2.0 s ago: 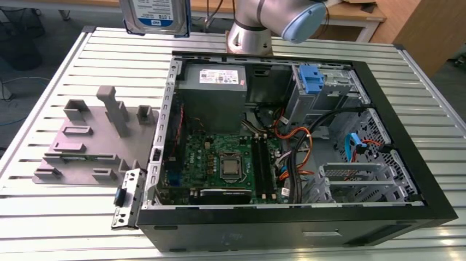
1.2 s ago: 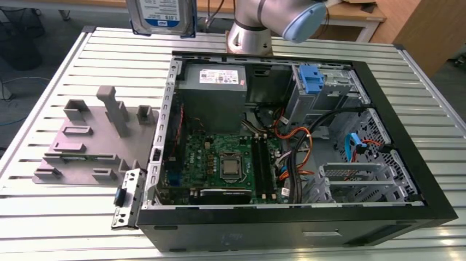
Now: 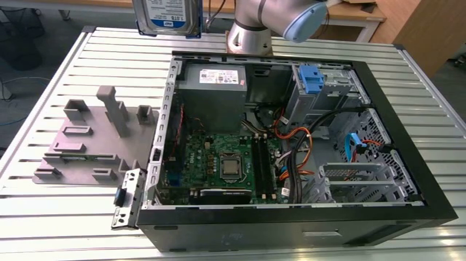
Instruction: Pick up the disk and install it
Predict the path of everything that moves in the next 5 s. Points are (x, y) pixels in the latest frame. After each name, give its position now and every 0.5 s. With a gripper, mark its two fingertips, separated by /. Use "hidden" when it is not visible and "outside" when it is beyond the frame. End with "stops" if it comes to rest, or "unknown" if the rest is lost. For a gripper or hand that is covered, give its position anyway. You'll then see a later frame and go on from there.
hard disk in blue caddy: (167, 4) (168, 4) (170, 4) (174, 4) (180, 4) (184, 4) (187, 4) (189, 4) stops

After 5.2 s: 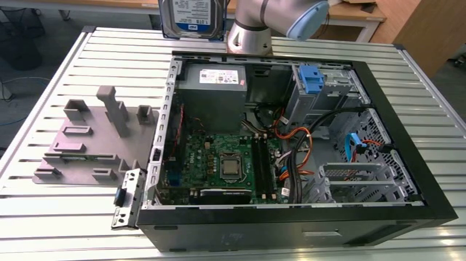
hard disk in blue caddy: (192, 6) (192, 6) (193, 6) (194, 7) (196, 8) (197, 9) (200, 11) (204, 12) (210, 14) (216, 15) (221, 16)

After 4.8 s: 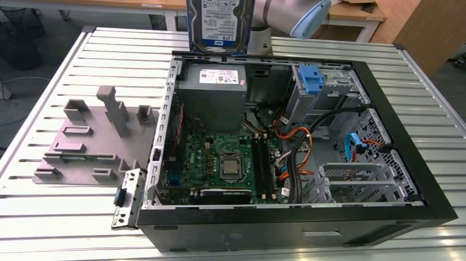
hard disk in blue caddy: (220, 16) (223, 16) (225, 17) (228, 17) (231, 18) (232, 19) (232, 20) (233, 21) stops

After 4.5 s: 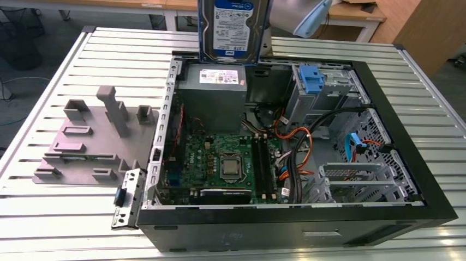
hard disk in blue caddy: (233, 23) (233, 24) (234, 25) (234, 27) (235, 28) (235, 30) (236, 32) (237, 34) (237, 36) (239, 39) (241, 43)
gripper: outside outside outside/(230, 0) outside/(230, 2) outside/(231, 5) outside/(231, 7) (232, 1)/(232, 10) (233, 3)/(233, 12) (233, 5)/(233, 15) (235, 8)/(235, 18) (237, 13)/(238, 23)

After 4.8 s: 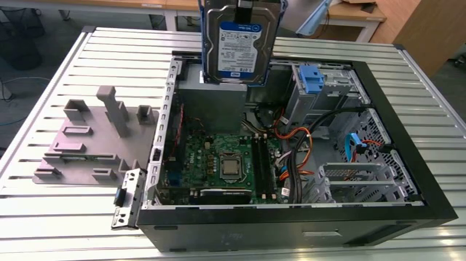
hard disk in blue caddy: (240, 41) (243, 45) (246, 50) (250, 55) (253, 61) (258, 67) (262, 73) (266, 79) (268, 83) (270, 84) (273, 84)
gripper: (236, 11)/(236, 21) (239, 16)/(240, 26) (243, 22)/(243, 32) (247, 27)/(247, 38) (251, 33)/(252, 44) (255, 39)/(257, 51) (260, 45)/(261, 58) (264, 51)/(265, 64) (267, 56)/(269, 69) (267, 57)/(269, 70) (271, 57)/(273, 70)

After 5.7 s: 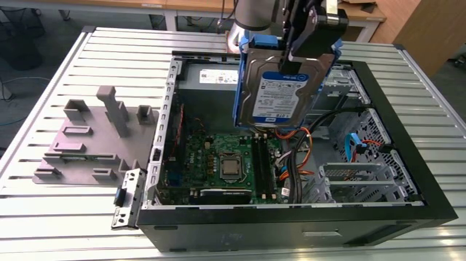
hard disk in blue caddy: (281, 85) (289, 85) (298, 86) (306, 86) (311, 87) (313, 88) (314, 89) (315, 92) (317, 96) (318, 101) (320, 105)
gripper: (280, 57)/(282, 71) (288, 58)/(291, 71) (298, 58)/(301, 72) (307, 59)/(310, 72) (313, 59)/(317, 72) (314, 59)/(318, 72) (315, 60)/(319, 74) (317, 64)/(321, 78) (319, 69)/(323, 83) (321, 73)/(325, 88) (323, 77)/(327, 92)

